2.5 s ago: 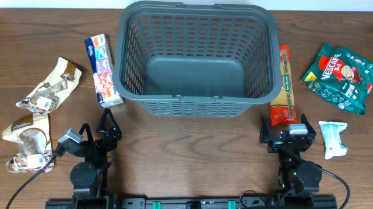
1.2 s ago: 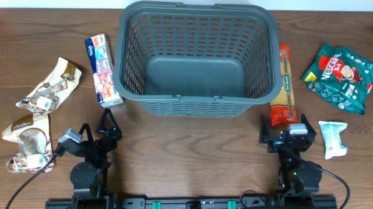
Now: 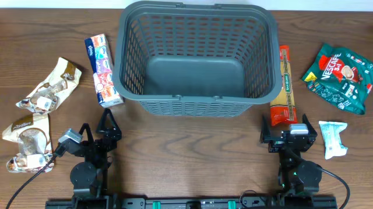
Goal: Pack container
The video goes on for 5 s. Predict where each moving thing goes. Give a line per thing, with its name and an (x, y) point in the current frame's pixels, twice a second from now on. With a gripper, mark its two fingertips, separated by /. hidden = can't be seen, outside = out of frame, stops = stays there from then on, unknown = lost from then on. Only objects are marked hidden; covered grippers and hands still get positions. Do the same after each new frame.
robot's right gripper: (267, 116)/(300, 115) (276, 114)/(308, 119) (289, 113)/(318, 125) (288, 111)/(318, 123) (329, 68)/(366, 86) (321, 62)/(358, 71) (303, 75)/(337, 80) (296, 75)/(326, 78) (280, 81)/(305, 85) (266, 80)/(291, 79) (275, 82)/(302, 82)

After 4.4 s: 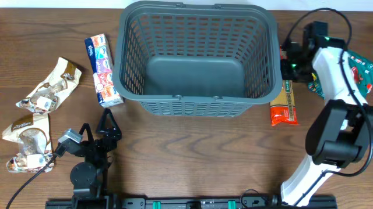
orange spaghetti packet: (283, 85) (283, 85) (283, 85) (283, 85) (283, 85) (283, 85) (283, 85) (284, 85) (285, 84) (292, 80) (320, 64)
robot's right gripper: (265, 79)/(291, 79) (275, 80)/(302, 80) (270, 92)/(296, 93) (273, 89)/(298, 90) (271, 90)/(295, 92) (268, 86)/(289, 88) (271, 90)/(288, 91) (281, 89)/(282, 89) (281, 89)/(282, 89) (293, 83)/(294, 83) (322, 73)/(323, 73)

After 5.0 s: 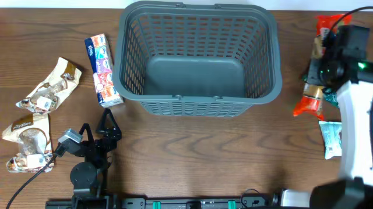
orange spaghetti packet: (320, 64) (341, 47) (338, 28) (274, 20) (232, 31) (221, 43) (209, 55) (201, 69) (197, 83) (195, 92) (195, 92)
robot's right gripper: (322, 73)/(323, 73) (353, 61)/(355, 62) (343, 17)/(344, 17) (270, 11)/(272, 11) (232, 28)/(233, 27) (224, 48)/(224, 47) (212, 65)/(212, 64) (203, 78)/(203, 78) (200, 89)/(200, 89) (194, 99)/(200, 79) (205, 41)/(229, 17)

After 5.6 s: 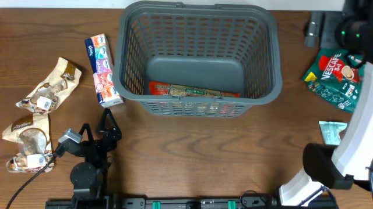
small light teal packet: (333, 139) (333, 139) (333, 139) (333, 139) (333, 139) (333, 139) (332, 137) (331, 135) (330, 132) stops
robot's right gripper: (312, 29)/(357, 31) (321, 69)/(363, 76) (321, 112)/(358, 126) (318, 127)/(346, 147) (332, 129)/(357, 147) (335, 125)/(356, 138) (318, 132)/(337, 145) (312, 128)/(333, 140) (308, 120)/(333, 131) (320, 123)/(349, 134) (337, 127)/(364, 142)

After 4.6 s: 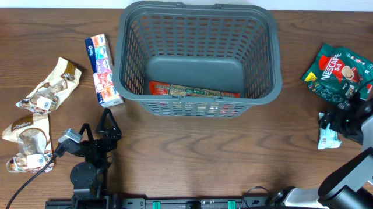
small light teal packet: (329, 131) (329, 131) (328, 130) (321, 127) (313, 125) (333, 97) (323, 70) (280, 55) (243, 44) (234, 55) (225, 66)
robot's right gripper: (324, 123)/(354, 135) (333, 128)/(359, 142) (312, 128)/(335, 140) (315, 127)/(320, 129) (311, 126)/(311, 126) (333, 99)/(333, 99) (347, 38)/(347, 38) (264, 32)/(264, 32) (244, 45)/(244, 45) (225, 62)/(225, 62) (214, 67)/(239, 57)

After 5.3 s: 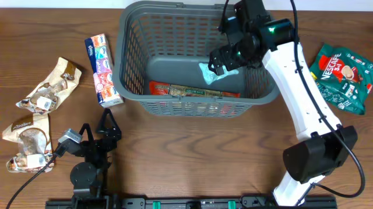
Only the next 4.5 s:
robot's right gripper: (214, 65)/(240, 55) (256, 31)/(290, 31) (347, 62)/outside (347, 96)/(371, 120) (354, 103)/outside (362, 98)/outside (350, 108)/(362, 130) (349, 119)/(357, 144) (348, 108)/(357, 132) (359, 108)/(371, 135)

